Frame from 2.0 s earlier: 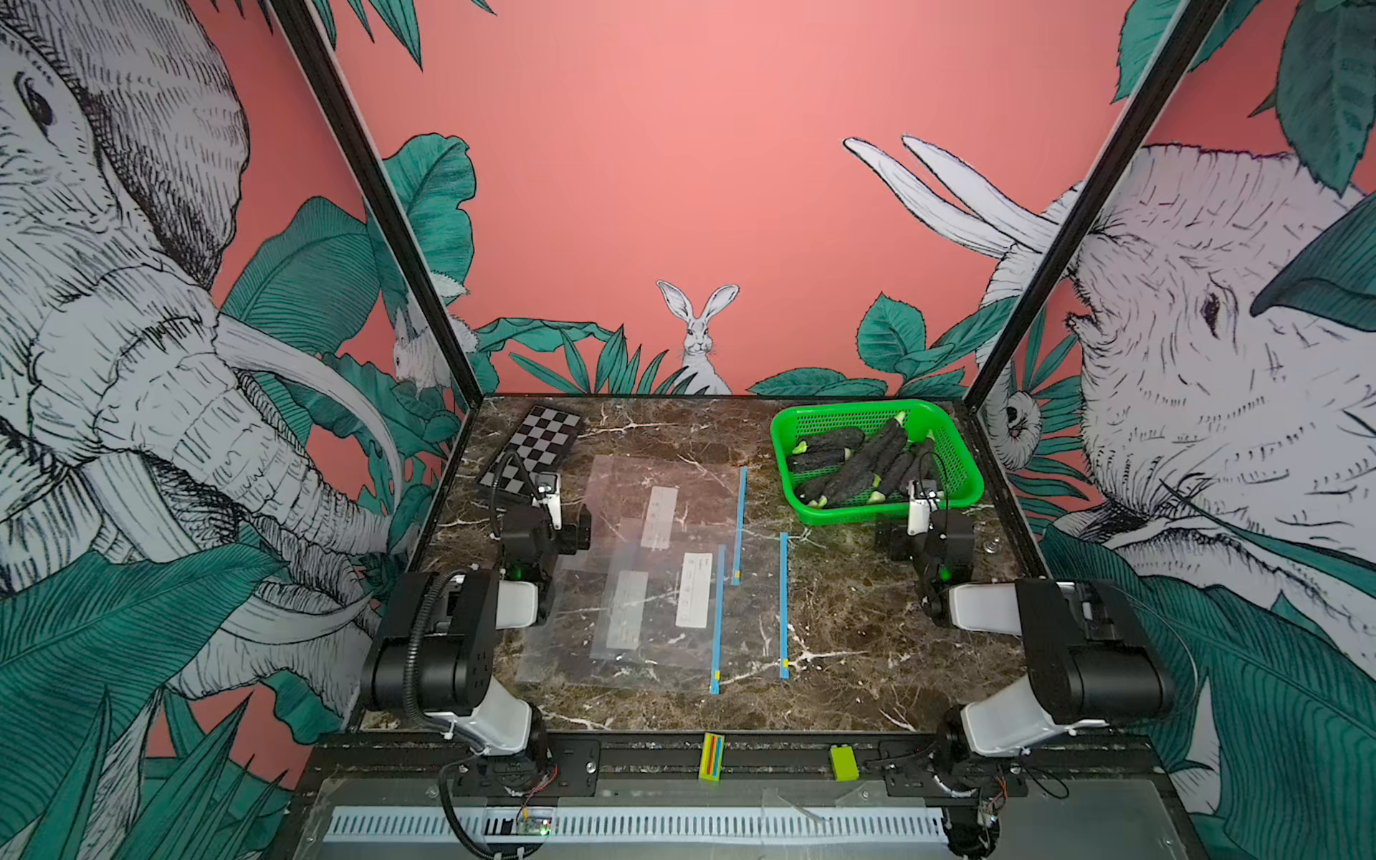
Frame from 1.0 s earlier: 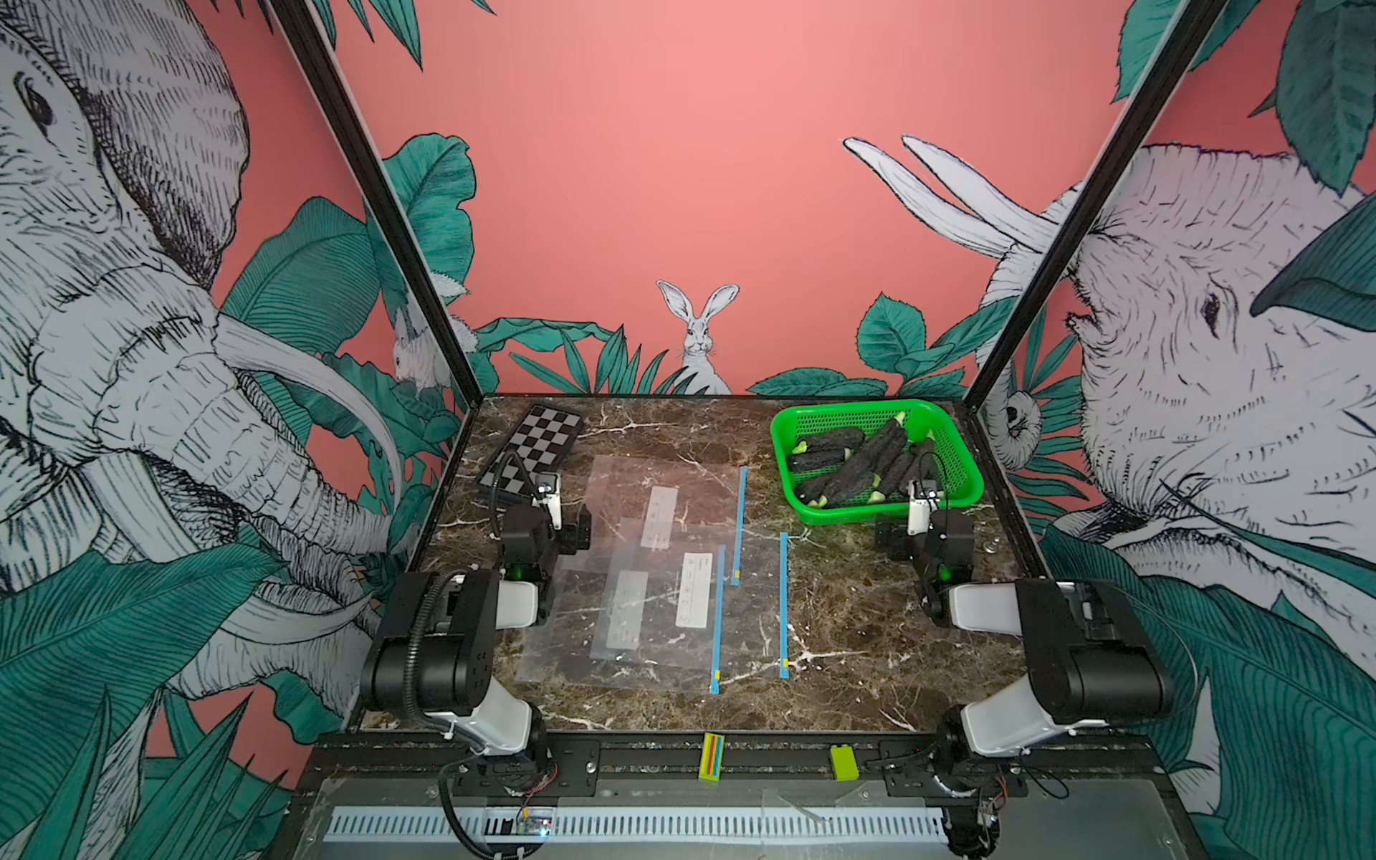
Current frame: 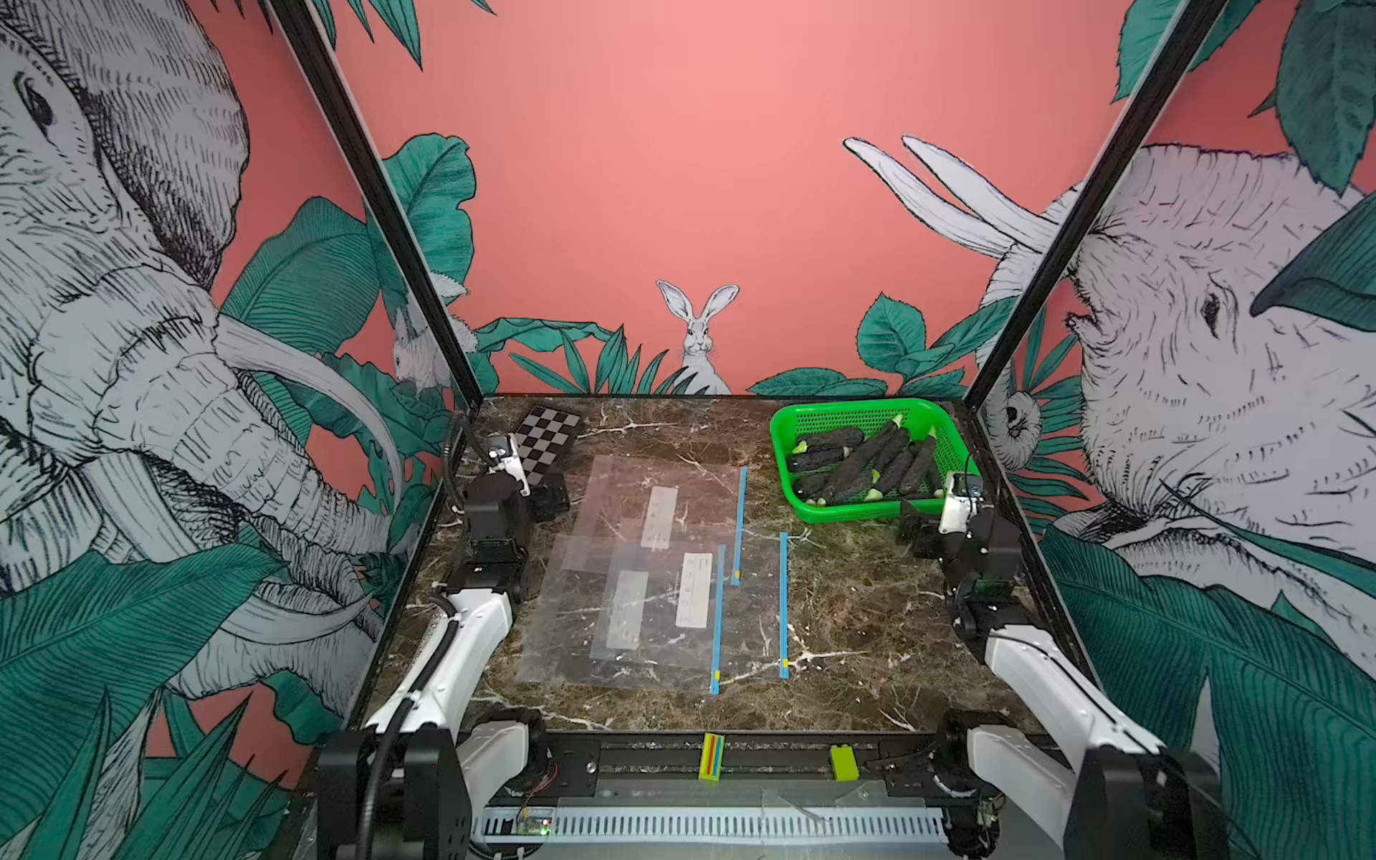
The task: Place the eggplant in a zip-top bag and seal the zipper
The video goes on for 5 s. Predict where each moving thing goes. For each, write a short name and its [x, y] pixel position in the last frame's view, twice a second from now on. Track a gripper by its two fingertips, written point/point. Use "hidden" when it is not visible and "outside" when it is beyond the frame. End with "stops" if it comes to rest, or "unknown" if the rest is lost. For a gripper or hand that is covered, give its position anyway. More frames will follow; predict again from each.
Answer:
robot's left gripper: [498, 477]/[555, 467] [596, 495]/[657, 494] [712, 553]/[763, 568] [753, 582]/[798, 597] [761, 587]/[797, 600] [760, 593]/[790, 602] [767, 595]/[786, 601] [775, 596]/[777, 597] [776, 579]/[776, 579] [771, 564]/[771, 564] [770, 559]/[770, 559]
robot's right gripper: [902, 501]/[956, 506] [892, 501]/[941, 507] [878, 524]/[921, 532] [885, 526]/[926, 539] [887, 526]/[926, 541] [886, 527]/[924, 542] [886, 527]/[924, 541] [887, 527]/[924, 541] [874, 540]/[904, 553] [807, 562]/[829, 567] [773, 553]/[791, 557]

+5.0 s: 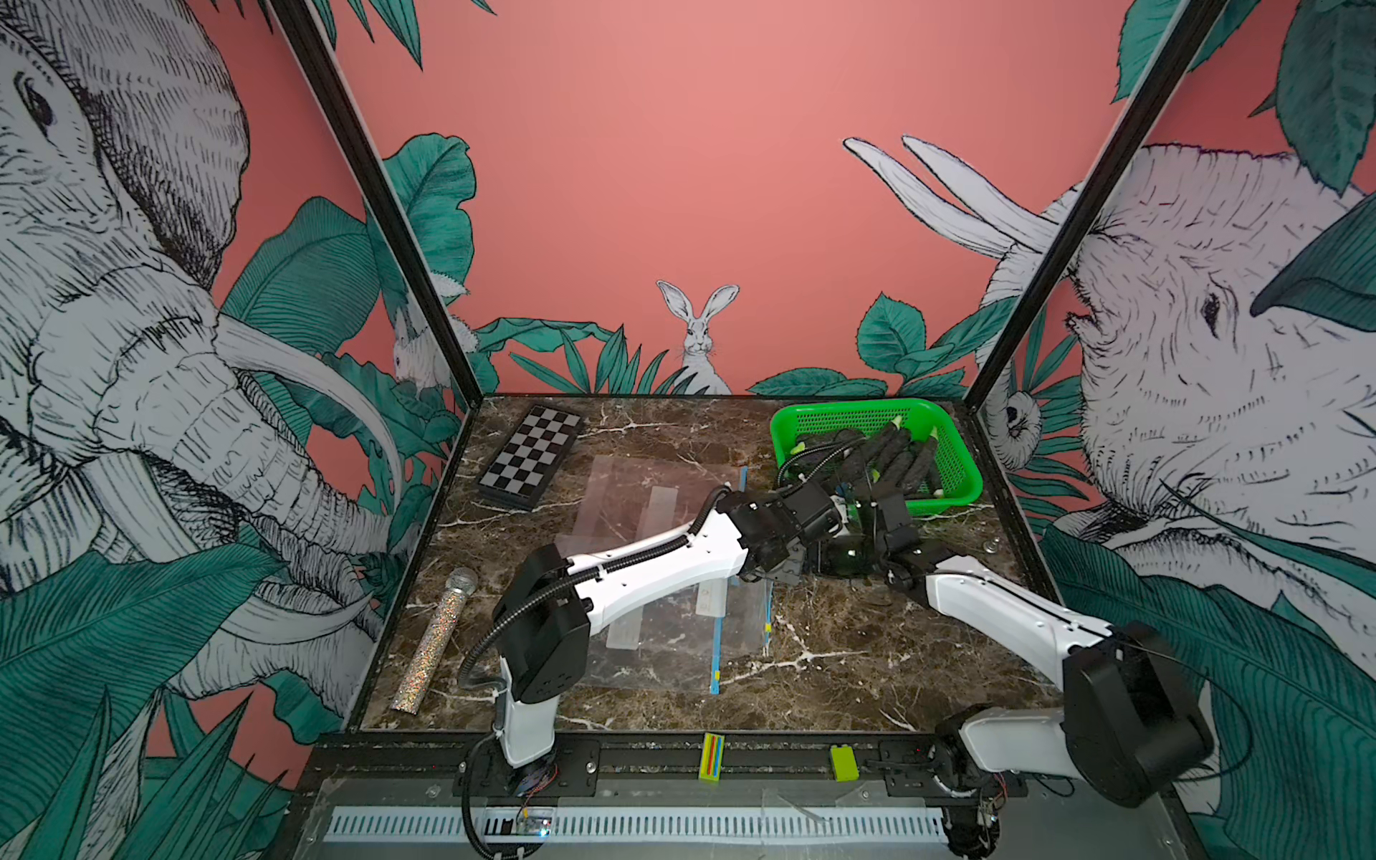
clear zip-top bag with blue zipper: [703, 596] [703, 596] [712, 593] [725, 591] [733, 589] [731, 580] [721, 561] [712, 550] stops
robot's left gripper: [770, 559]/[770, 559] [765, 559]/[765, 559] [763, 551]/[763, 551] [760, 548]/[772, 550] [758, 555]/[770, 557] [752, 548]/[753, 548] [724, 523]/[724, 523] [722, 505]/[722, 505] stops
robot's right gripper: [773, 553]/[791, 557] [772, 548]/[780, 551] [780, 551]/[780, 551] [782, 553]/[782, 553] [784, 552]/[784, 552] [786, 547]/[786, 547] [808, 486]/[826, 489] [847, 454]/[878, 466] [847, 465]/[874, 476] [834, 463]/[859, 476] [835, 461]/[848, 468]

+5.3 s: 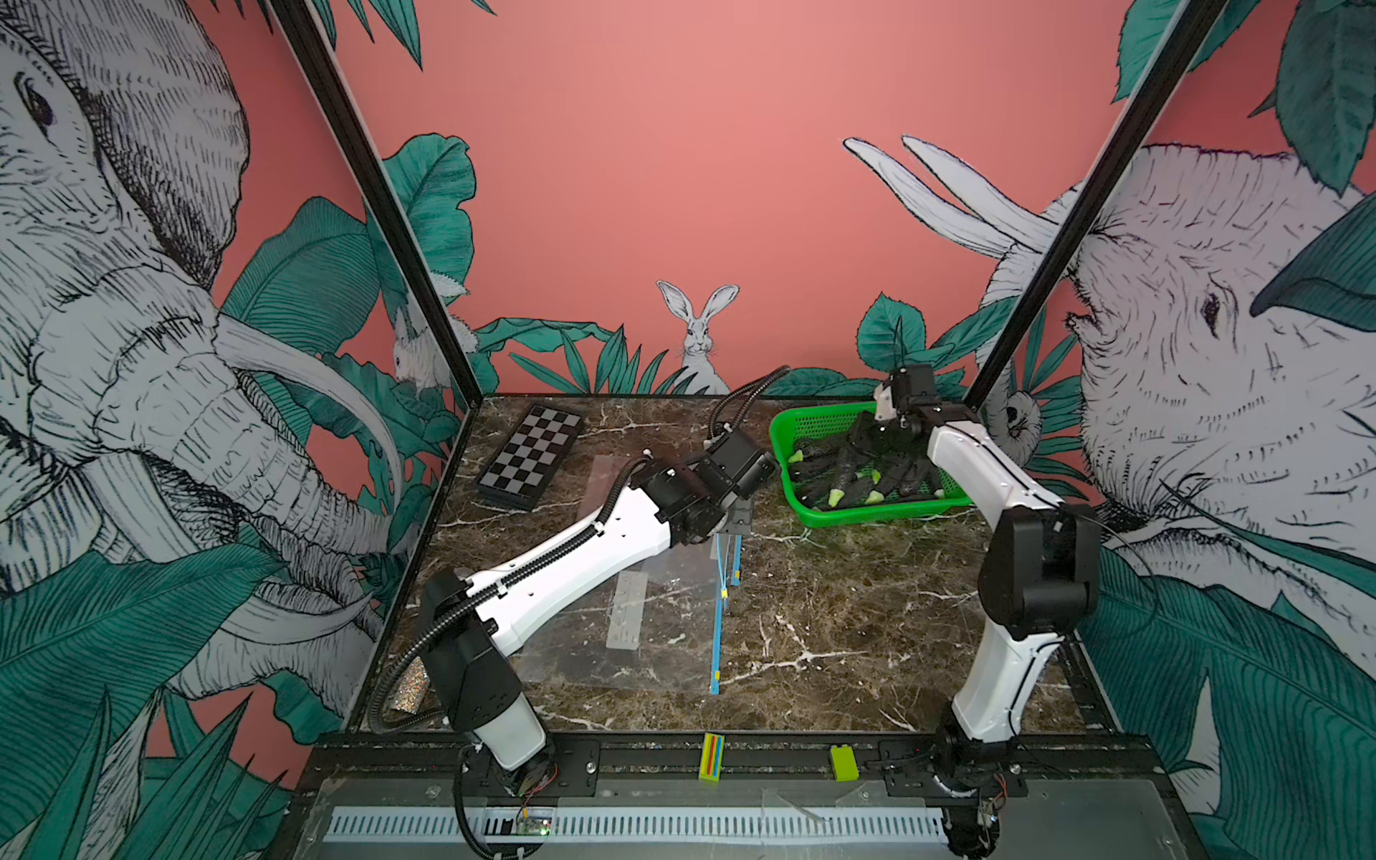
dark purple eggplant: [854, 456] [838, 462] [802, 488] [783, 493] [774, 505] [767, 520] [762, 529] [747, 550] [735, 565] stops
robot's right gripper: [844, 439]/[858, 446] [854, 432]/[864, 439] [799, 454]/[807, 459] [781, 459]/[790, 463] [780, 466]/[791, 469] [753, 484]/[767, 482] [749, 496]/[764, 493] [753, 497]/[778, 490] [842, 430]/[874, 441] [888, 460]/[920, 474] [898, 471]/[925, 481]

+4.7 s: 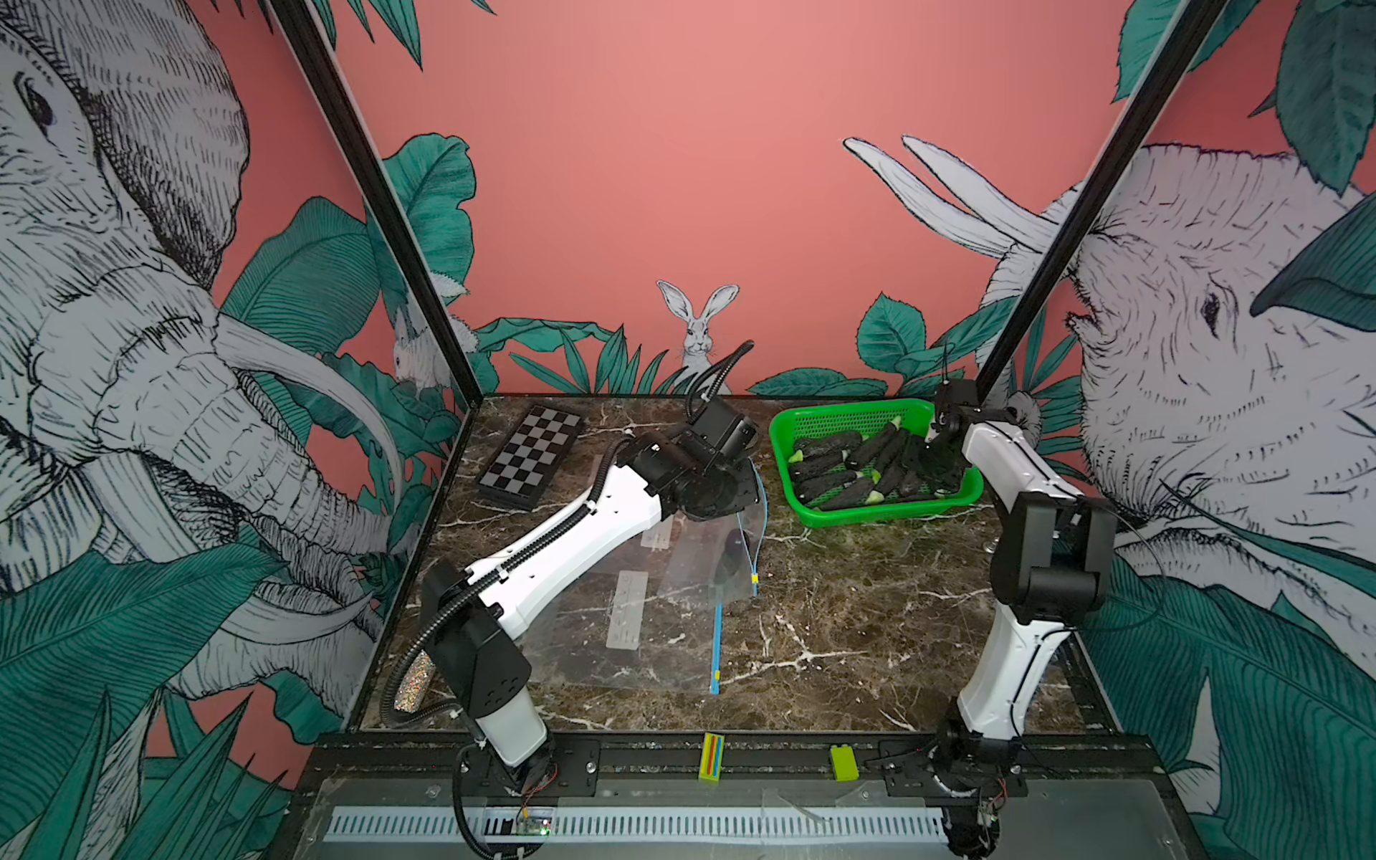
dark purple eggplant: [918, 464] [914, 462] [912, 458] [909, 430] [844, 423] [783, 442] [760, 474] [744, 510] [733, 553] stops
robot's right gripper: [898, 468]/[928, 480] [902, 468]/[925, 476] [908, 472]/[919, 476] [916, 429]/[927, 434] [815, 448]/[822, 449] [752, 470]/[761, 470] [753, 503]/[763, 500] [751, 520]/[773, 513] [826, 467]/[858, 471] [869, 448]/[902, 464] [874, 464]/[906, 476]

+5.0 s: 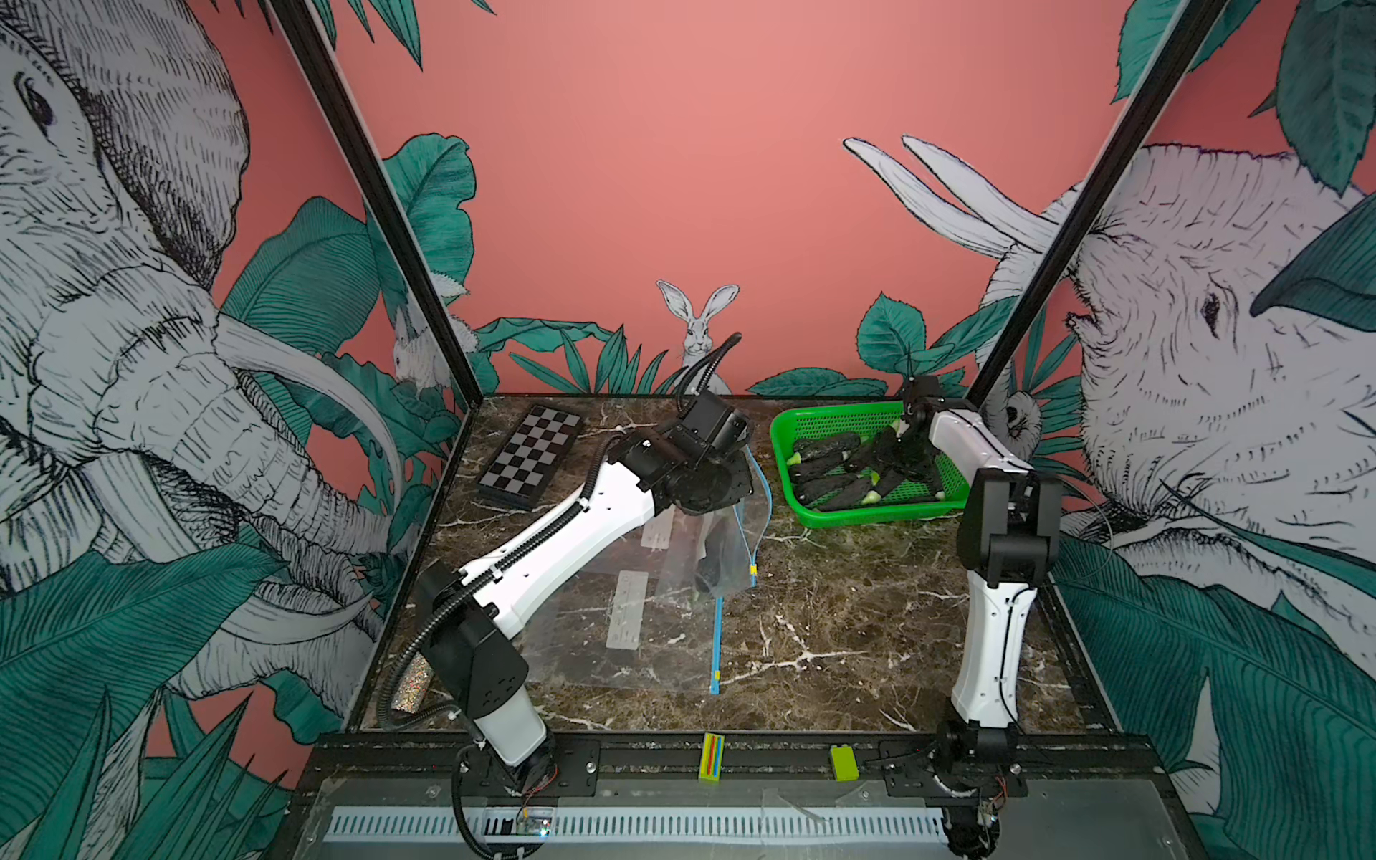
dark purple eggplant: [718, 568] [718, 568] [718, 568] [718, 568] [718, 568] [718, 568] [716, 568] [709, 570] [702, 570] [694, 572] [691, 572]
dark purple eggplant: [892, 473] [892, 460] [899, 453] [878, 446] [805, 447] [754, 461] [744, 484] [735, 529] [731, 550] stops
robot's right gripper: [874, 464]/[906, 476] [888, 465]/[901, 470] [899, 442]/[912, 446] [878, 442]/[891, 446] [775, 446]/[787, 445] [739, 445]/[752, 442] [741, 465]/[754, 462] [742, 474]/[768, 466] [804, 447]/[840, 449] [854, 421]/[891, 434] [862, 441]/[894, 449]

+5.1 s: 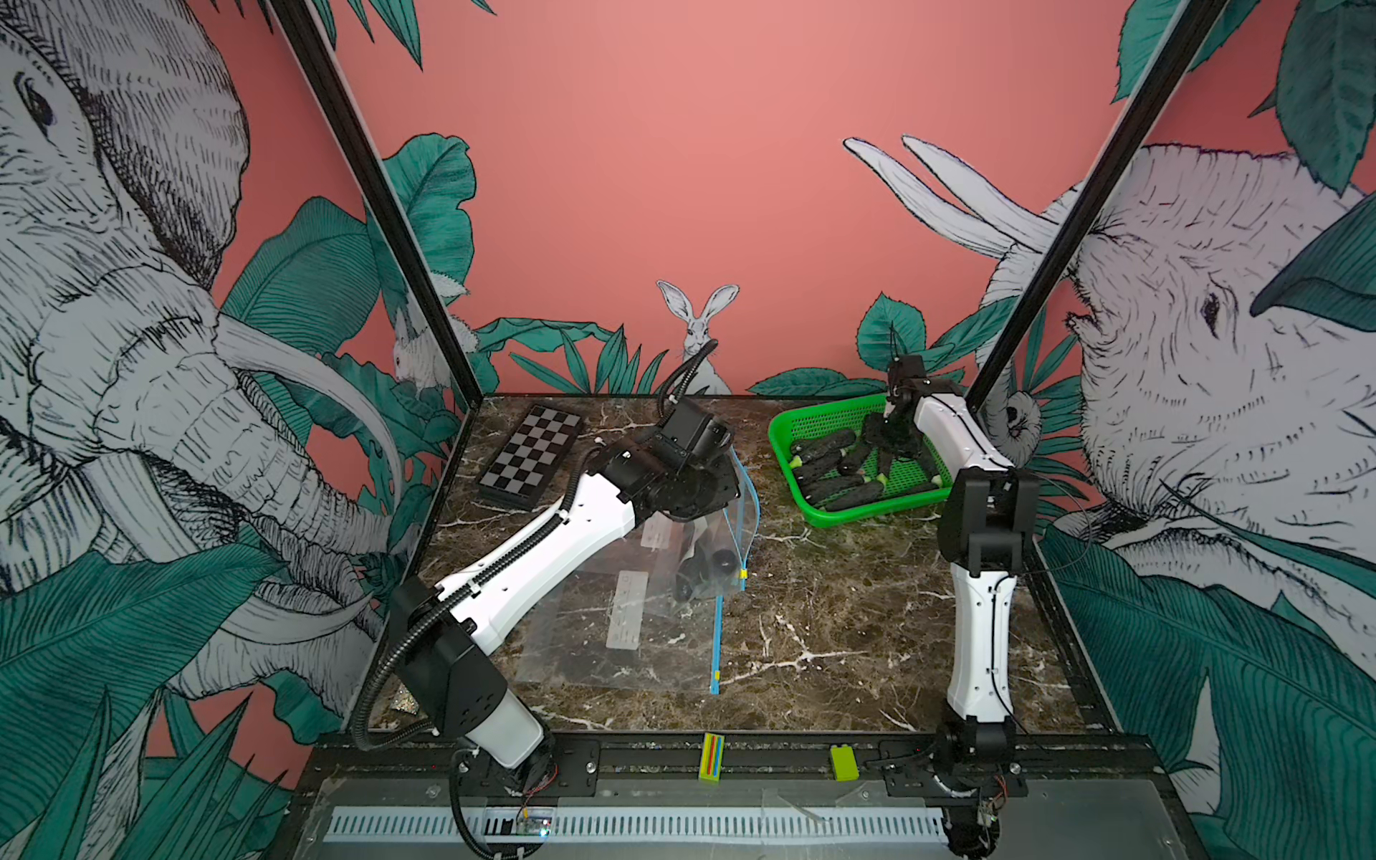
clear zip-top bag with blue zipper: [712, 535] [712, 535] [712, 535] [712, 535] [712, 535] [712, 535] [711, 533] [710, 530] [712, 527] [713, 516] [725, 473]
dark purple eggplant: [690, 572] [690, 572] [690, 572] [690, 572] [690, 572] [690, 572] [692, 570] [696, 566] [697, 563] [704, 556] [712, 516]
dark purple eggplant: [714, 563] [714, 563] [714, 563] [714, 563] [714, 563] [714, 563] [714, 561] [714, 558] [716, 555] [719, 546] [727, 499]
dark purple eggplant: [720, 550] [720, 550] [720, 550] [720, 550] [720, 550] [720, 550] [720, 549] [720, 547] [722, 544] [726, 537] [737, 490]
dark purple eggplant: [886, 451] [884, 451] [888, 460] [892, 466] [901, 448] [853, 429] [793, 438] [754, 462] [746, 482] [734, 521] [737, 479]
robot's left gripper: [726, 492]/[726, 492] [724, 491]/[724, 491] [724, 491]/[724, 491] [725, 491]/[725, 491] [725, 493]/[725, 493] [725, 492]/[725, 492] [727, 487]/[727, 487] [727, 486]/[727, 486] [728, 483]/[728, 483] [730, 475]/[730, 475] [715, 419]/[715, 419]
robot's right gripper: [867, 445]/[897, 452] [875, 462]/[896, 467] [881, 469]/[890, 472] [887, 477]/[897, 481] [894, 449]/[904, 452] [861, 418]/[871, 420] [753, 450]/[762, 449] [732, 463]/[741, 462] [730, 490]/[745, 487] [735, 491]/[769, 483] [798, 517]/[820, 501]

